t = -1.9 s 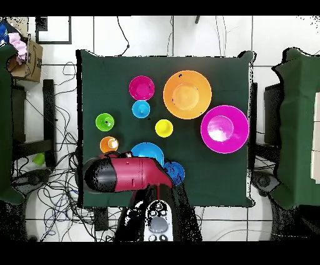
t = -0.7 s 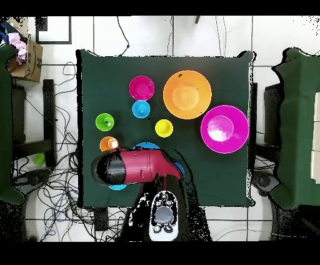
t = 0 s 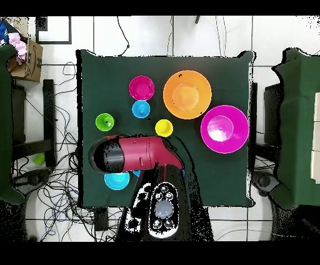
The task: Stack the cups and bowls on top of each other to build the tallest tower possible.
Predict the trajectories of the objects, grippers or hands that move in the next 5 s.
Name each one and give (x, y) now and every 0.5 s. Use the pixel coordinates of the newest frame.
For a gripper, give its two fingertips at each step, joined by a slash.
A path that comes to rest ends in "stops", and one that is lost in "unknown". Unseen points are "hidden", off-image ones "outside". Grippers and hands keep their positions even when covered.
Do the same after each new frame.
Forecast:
gripper: (131, 141)/(141, 139) (132, 130)/(142, 128) (134, 114)/(144, 112) (139, 110)/(149, 108) (165, 102)/(176, 101) (168, 109)/(179, 107) (152, 114)/(162, 111) (149, 115)/(160, 113) (152, 113)/(162, 111) (150, 114)/(159, 112) (148, 119)/(158, 116)

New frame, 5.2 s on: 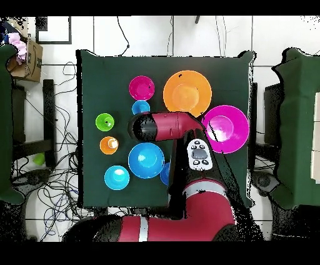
gripper: (149, 119)/(158, 117) (149, 121)/(158, 119) (150, 121)/(159, 119) (150, 125)/(159, 123) (150, 133)/(159, 131) (152, 138)/(160, 136) (153, 136)/(161, 134) (155, 135)/(164, 133) (156, 132)/(165, 130) (155, 132)/(164, 130) (154, 134)/(163, 131)

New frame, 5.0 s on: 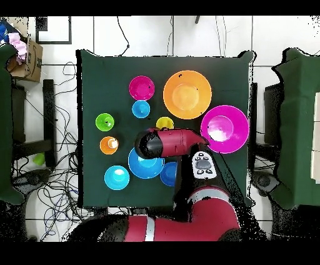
yellow cup: (165, 126) (164, 130) (164, 131) (164, 131) (164, 131) (167, 131) (167, 130) (167, 134) hidden hidden hidden
gripper: (154, 133)/(163, 131) (152, 137)/(160, 135) (151, 138)/(160, 136) (151, 138)/(160, 136) (155, 136)/(158, 135) (160, 134)/(160, 134) (159, 133)/(159, 133) (161, 139)/(161, 139) (167, 131)/(167, 131) (170, 120)/(170, 120) (171, 111)/(171, 111)

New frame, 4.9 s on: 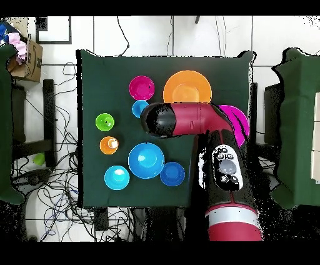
gripper: (170, 113)/(170, 113) (175, 102)/(175, 102) (177, 96)/(177, 96) (173, 98)/(173, 98) (174, 96)/(174, 96) (179, 94)/(179, 94) (178, 94)/(178, 94) (170, 98)/(170, 98) (172, 90)/(172, 90) (173, 88)/(173, 88) (176, 89)/(176, 89)

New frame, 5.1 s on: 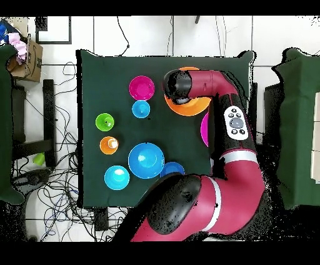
yellow cup: hidden hidden hidden (190, 95) (190, 99) (187, 96) (187, 87) (188, 81) (189, 81) stops
large orange bowl: (189, 92) (189, 92) (189, 92) (189, 92) (189, 92) (189, 92) (189, 87) (189, 83) stops
gripper: (178, 89)/(178, 89) (182, 92)/(182, 92) (183, 93)/(183, 93) (182, 95)/(182, 95) (179, 99)/(179, 99) (177, 96)/(177, 96) (177, 86)/(177, 86) (177, 79)/(177, 79) (178, 82)/(178, 82) stops

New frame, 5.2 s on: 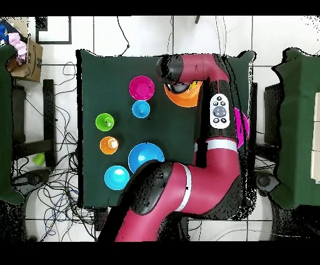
yellow cup: (190, 81) (190, 81) (190, 81) (190, 81) hidden hidden hidden (186, 91) (184, 92) (184, 92) hidden
large orange bowl: (189, 82) (189, 82) (189, 82) (189, 82) (188, 82) (187, 83) (186, 84) (183, 86) stops
gripper: (180, 84)/(180, 84) (180, 84)/(180, 84) (180, 83)/(180, 83) (180, 83)/(180, 83) (175, 86)/(183, 83) (175, 88)/(183, 84) (173, 91)/(181, 87) (169, 100)/(178, 96) (170, 98)/(180, 94) (157, 102)/(166, 97) (132, 102)/(141, 96)

